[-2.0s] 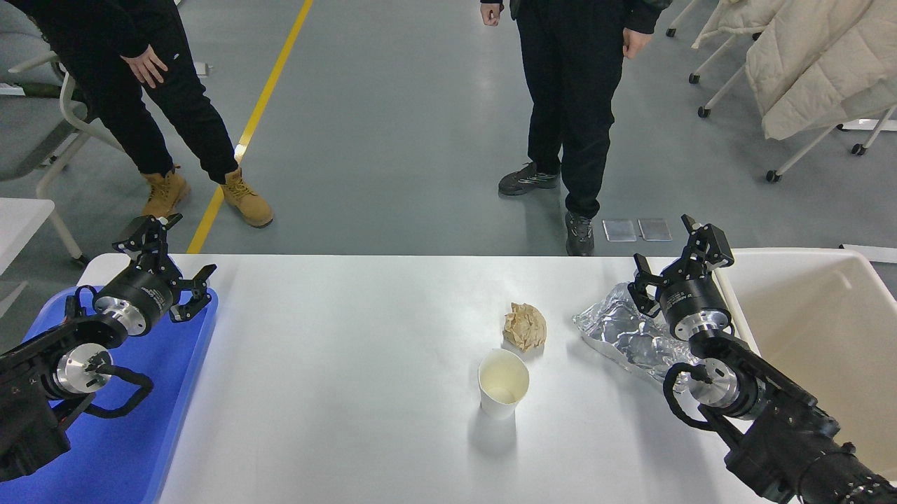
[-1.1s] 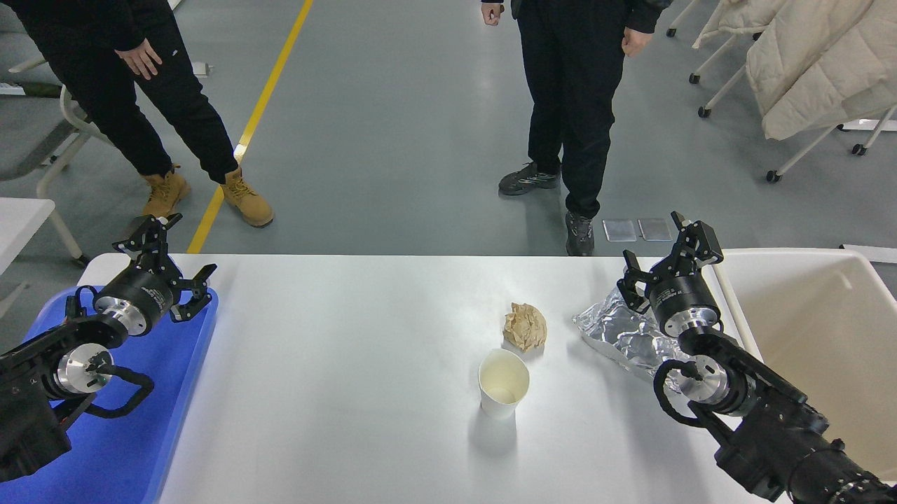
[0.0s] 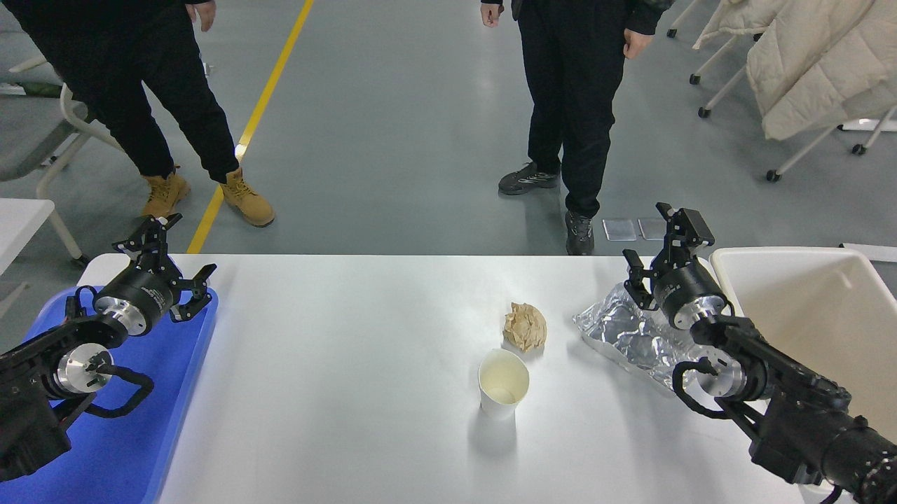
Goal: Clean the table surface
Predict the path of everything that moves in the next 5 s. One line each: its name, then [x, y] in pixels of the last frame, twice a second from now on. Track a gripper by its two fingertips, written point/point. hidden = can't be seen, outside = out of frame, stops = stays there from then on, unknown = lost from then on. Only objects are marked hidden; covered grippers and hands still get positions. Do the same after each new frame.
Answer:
white paper cup: [503, 384] [503, 384] [503, 384] [503, 384] [503, 384] [503, 384] [503, 384] [503, 384] [498, 393] [493, 362] [498, 289]
robot's right gripper: [651, 202]/[626, 247] [608, 203]/[617, 244] [591, 252]/[625, 276] [571, 308]/[615, 329] [508, 365]/[555, 383] [492, 368]/[539, 386] [496, 377]/[542, 391] [494, 381]/[529, 390] [507, 402]/[507, 402] [502, 387]/[502, 387] [510, 312]/[510, 312]

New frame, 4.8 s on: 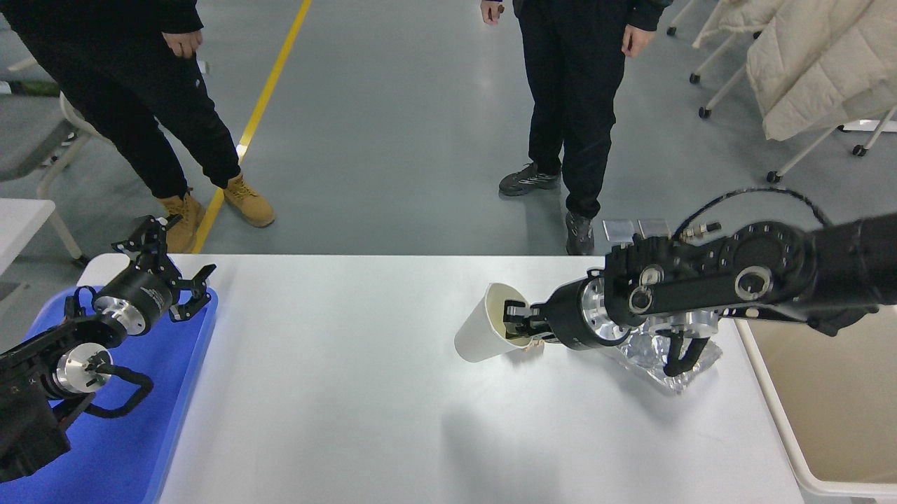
white paper cup: [491, 323] [511, 231] [579, 185] [692, 166] [830, 211] [871, 292] [846, 355] [820, 385] hidden hidden hidden
robot's right gripper: [502, 347]/[502, 347] [525, 247]/[525, 247] [553, 200]/[553, 200] [704, 161]/[704, 161] [885, 223]/[885, 223] [895, 311]/[895, 311] [865, 357]/[865, 357] [842, 339]/[874, 391] [863, 305]/[891, 358] [820, 229]/[825, 283] [692, 191]/[678, 244]

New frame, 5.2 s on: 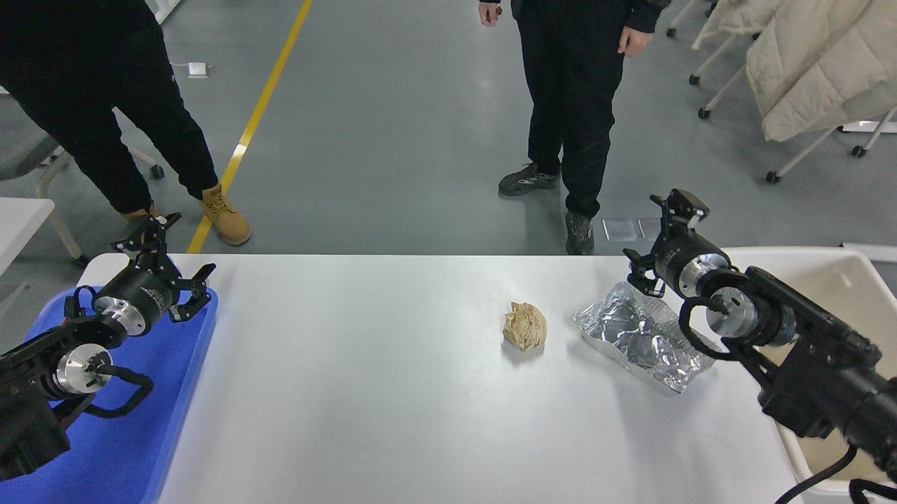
robot's right gripper: [658, 194]/[634, 245] [603, 197]/[567, 241] [609, 211]/[573, 252] [656, 205]/[634, 252] [673, 250]/[682, 298] [715, 315]/[751, 359] [688, 347]/[729, 391] [666, 357]/[707, 400] [674, 352]/[713, 388] [666, 363]/[692, 386] [680, 373]/[687, 379]

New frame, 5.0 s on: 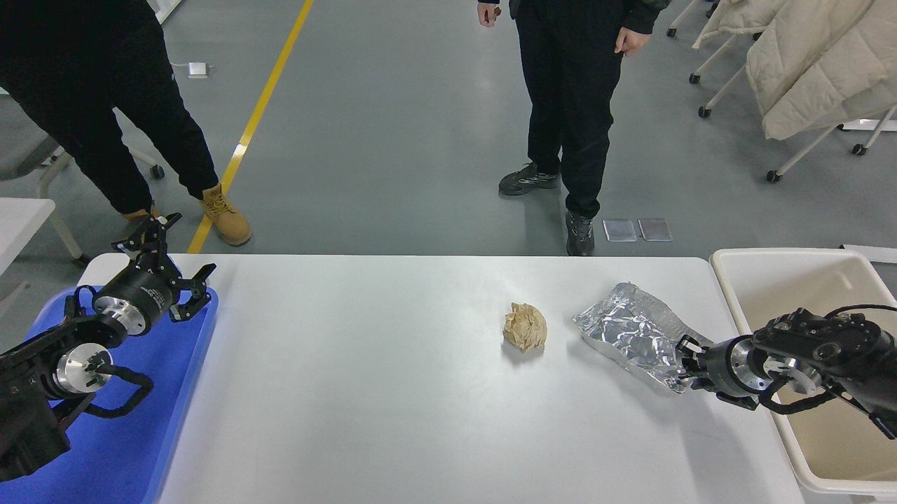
silver foil bag: [648, 337] [635, 353] [672, 325] [739, 278] [818, 214] [873, 196] [896, 230] [860, 284] [815, 317] [799, 329] hidden
robot's right gripper: [680, 373]/[687, 378] [685, 376]/[685, 376] [715, 360]/[715, 360] [800, 303]/[800, 303] [889, 229]/[889, 229] outside outside outside [883, 353]/[883, 353] [857, 336]/[878, 391] [856, 314]/[874, 369]

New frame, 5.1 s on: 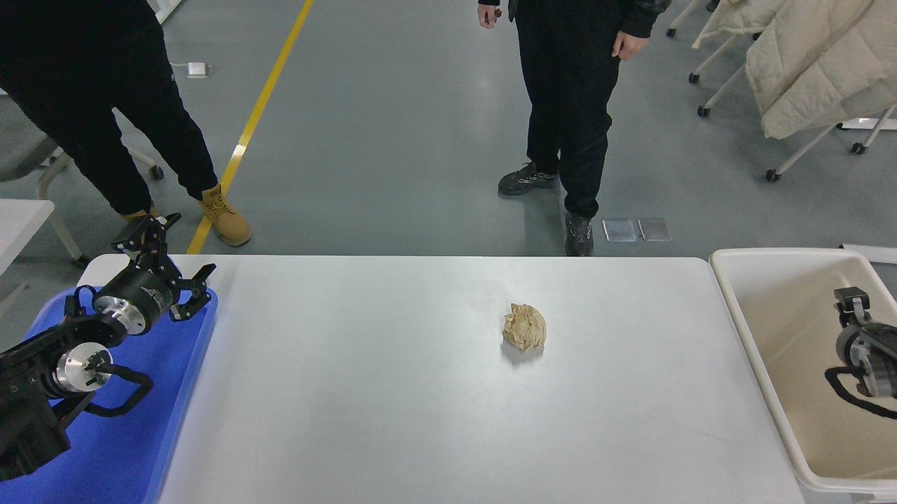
robot's right gripper: [843, 300]/[855, 355] [723, 230]/[709, 282] [660, 190]/[622, 234] [644, 210]/[598, 244] [654, 211]/[607, 244] [587, 213]/[571, 260] [569, 257]/[597, 296] [523, 288]/[563, 320] [521, 305]/[564, 333] [533, 301]/[575, 329] [523, 297]/[561, 330]

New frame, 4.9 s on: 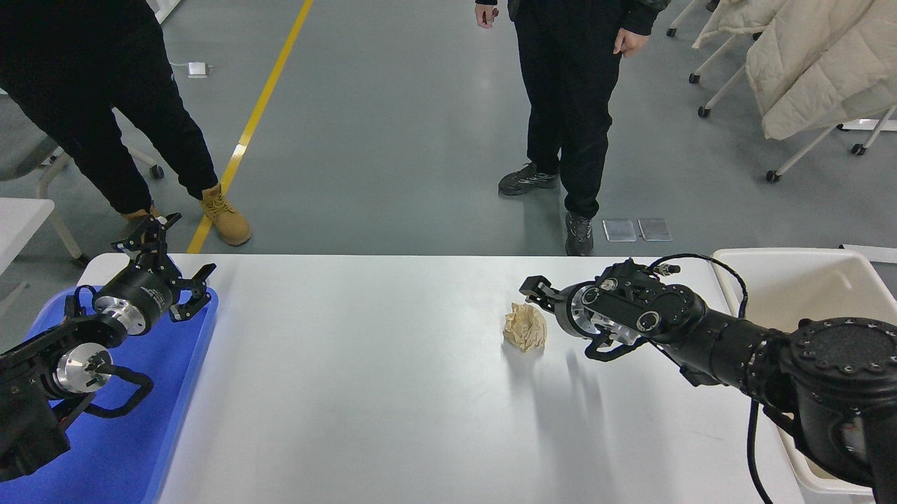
crumpled brown paper ball: [524, 328] [524, 328] [523, 328] [521, 328] [516, 327] [505, 326] [494, 325] [496, 305] [564, 245] [640, 180] [687, 158]
robot's right gripper: [524, 295]/[563, 328] [521, 309]/[557, 344] [510, 295]/[537, 335] [511, 304]/[535, 341] [515, 315]/[527, 332] [515, 325]/[515, 325] [506, 324]/[506, 324] [499, 309]/[499, 309] [573, 244]/[573, 244] [655, 168]/[655, 168] [706, 150]/[706, 150]

